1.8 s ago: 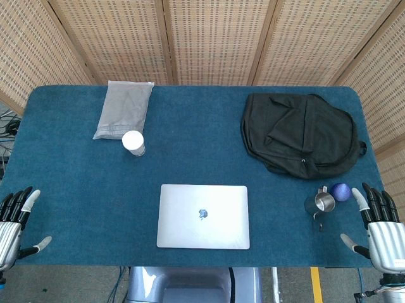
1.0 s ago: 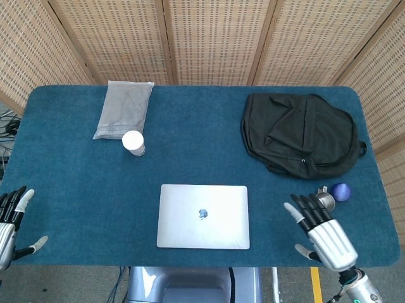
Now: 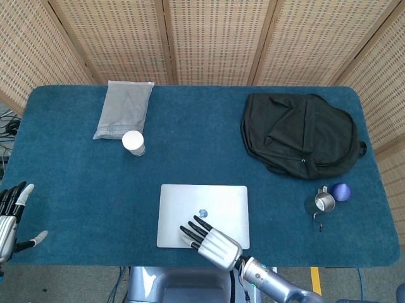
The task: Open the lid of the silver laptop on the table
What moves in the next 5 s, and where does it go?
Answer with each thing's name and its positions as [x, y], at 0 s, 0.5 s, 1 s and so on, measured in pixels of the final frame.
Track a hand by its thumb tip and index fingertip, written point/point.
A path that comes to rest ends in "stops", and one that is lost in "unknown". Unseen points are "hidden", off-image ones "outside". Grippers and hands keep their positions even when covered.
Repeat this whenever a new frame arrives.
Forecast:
silver laptop: [203, 217] [203, 217] [203, 217] [202, 215] [200, 207] [204, 196] [212, 194] [216, 192] stops
left hand: [47, 232]/[33, 185] [47, 232]/[33, 184] [47, 231]/[33, 184] [47, 231]/[33, 184] [46, 231]/[33, 184] [47, 231]/[33, 184] [50, 229]/[38, 182] [78, 225]/[83, 195] [119, 224]/[137, 208] [146, 223]/[166, 210] [161, 220]/[180, 211]
right hand: [192, 247]/[181, 236] [187, 247]/[177, 234] [186, 246]/[176, 230] [185, 244]/[174, 229] [185, 237]/[174, 225] [192, 221]/[181, 207] [213, 205]/[201, 185] [225, 194]/[212, 172] [228, 188]/[216, 161] [232, 183]/[219, 153] [228, 181]/[216, 151]

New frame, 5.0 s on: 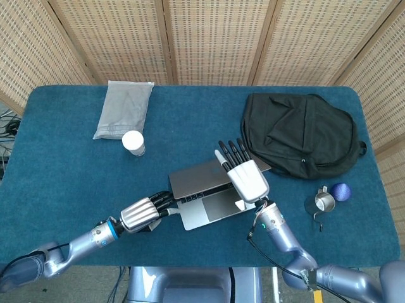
silver laptop: [217, 192] [218, 191] [218, 191] [218, 191] [218, 189] [218, 186] [217, 180] [216, 175] [214, 171] [213, 169] [214, 172]
left hand: [161, 220]/[180, 211] [169, 219]/[189, 210] [176, 218]/[196, 209] [181, 216]/[201, 208] [185, 216]/[204, 208] [186, 216]/[205, 208] [188, 215]/[207, 208] [189, 215]/[209, 205] [188, 213]/[207, 203] [187, 211]/[206, 203] [185, 209]/[203, 200]
right hand: [228, 181]/[216, 151] [231, 177]/[219, 147] [231, 175]/[218, 145] [229, 172]/[216, 144] [225, 164]/[211, 136] [216, 157]/[203, 129] [202, 151]/[190, 121] [194, 147]/[183, 117] [186, 144]/[175, 113] [182, 141]/[171, 110] [197, 142]/[186, 110]

